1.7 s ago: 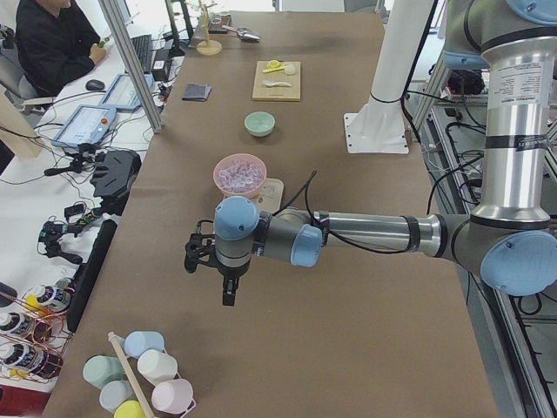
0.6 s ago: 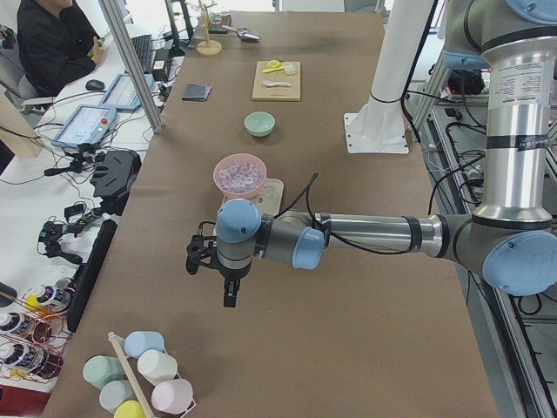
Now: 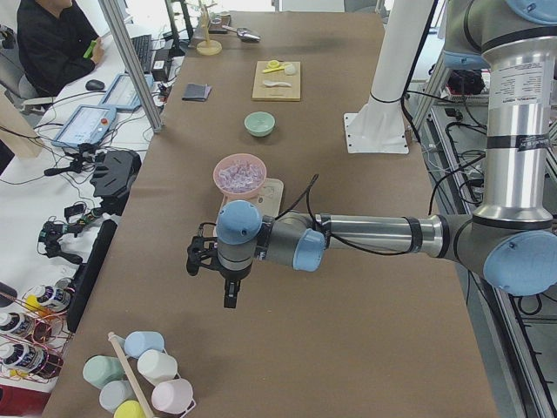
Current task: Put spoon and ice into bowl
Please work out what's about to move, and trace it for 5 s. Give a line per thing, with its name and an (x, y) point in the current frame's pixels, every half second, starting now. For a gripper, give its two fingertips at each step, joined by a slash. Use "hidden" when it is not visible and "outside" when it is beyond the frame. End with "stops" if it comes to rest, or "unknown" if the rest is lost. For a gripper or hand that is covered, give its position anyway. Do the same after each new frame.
robot's left gripper: (231, 300)/(236, 269) (230, 300)/(235, 268) (229, 297)/(235, 266) (229, 297)/(234, 265) (229, 296)/(234, 265) (228, 295)/(234, 264) (227, 293)/(233, 262) (226, 262)/(235, 233) (221, 219)/(235, 195) (213, 180)/(228, 159) (214, 171)/(226, 152)

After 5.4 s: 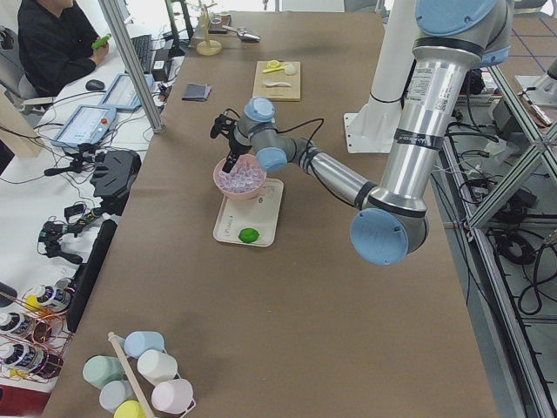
clear ice cube: (248, 184) (248, 184) (248, 184) (248, 184) (248, 184) (248, 184) (248, 184) (245, 177) (241, 166) (237, 155) (238, 138)
robot's left gripper: (225, 171)/(234, 153) (241, 174)/(250, 158) (247, 179)/(255, 164) (249, 179)/(254, 170) (249, 180)/(253, 172) (248, 184)/(252, 176) (248, 183)/(252, 175) (249, 182)/(252, 177) (248, 177)/(250, 173) (240, 160)/(242, 156) (237, 129)/(238, 124)
robot's right gripper: (266, 10)/(265, 5) (265, 16)/(264, 11) (261, 29)/(261, 23) (260, 33)/(261, 28) (259, 35)/(259, 30) (259, 37)/(259, 32) (258, 38)/(259, 32) (258, 38)/(259, 32) (257, 39)/(257, 33) (257, 44)/(258, 38) (263, 62)/(264, 55)

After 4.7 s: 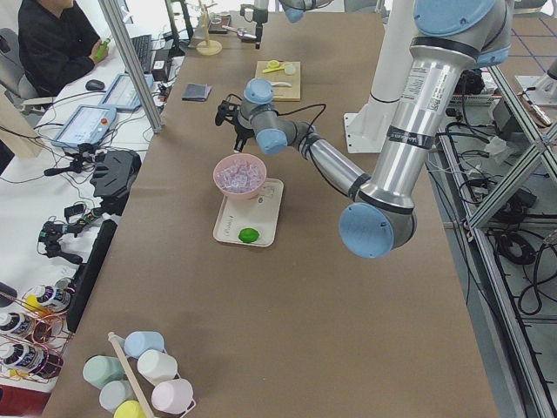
clear ice cube: (236, 152) (239, 131) (241, 118) (242, 119) (248, 118) (254, 117) (257, 117) (258, 125) hidden hidden hidden
robot's left gripper: (237, 148)/(239, 143) (240, 123)/(241, 118) (242, 117)/(243, 112) (242, 118)/(242, 113) (246, 120)/(247, 116) (254, 117)/(254, 113) (257, 115)/(257, 111) (256, 120)/(259, 105) (246, 128)/(254, 112) (221, 150)/(233, 133) (204, 164)/(221, 148)
robot's right gripper: (258, 50)/(259, 44) (267, 69)/(269, 61) (275, 81)/(277, 73) (279, 86)/(280, 79) (280, 86)/(281, 84) (281, 85)/(281, 83) (278, 82)/(278, 80) (272, 81)/(272, 79) (265, 85)/(265, 83) (262, 97)/(263, 95) (267, 110)/(267, 108)

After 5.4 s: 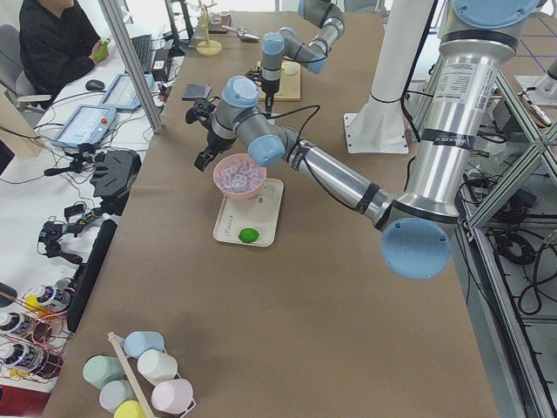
robot's left gripper: (201, 169)/(219, 153) (201, 173)/(218, 156) (200, 176)/(217, 159) (199, 189)/(215, 172) (204, 221)/(220, 202) (207, 241)/(223, 222) (213, 266)/(226, 241) (223, 288)/(231, 257) (223, 290)/(230, 259) (224, 295)/(231, 264) (229, 298)/(235, 267)
robot's right gripper: (267, 117)/(268, 114) (267, 121)/(267, 116) (263, 110)/(265, 98) (259, 75)/(257, 65) (254, 52)/(250, 41) (254, 22)/(250, 11) (268, 4)/outside (277, 5)/outside (279, 7)/(279, 1) stops

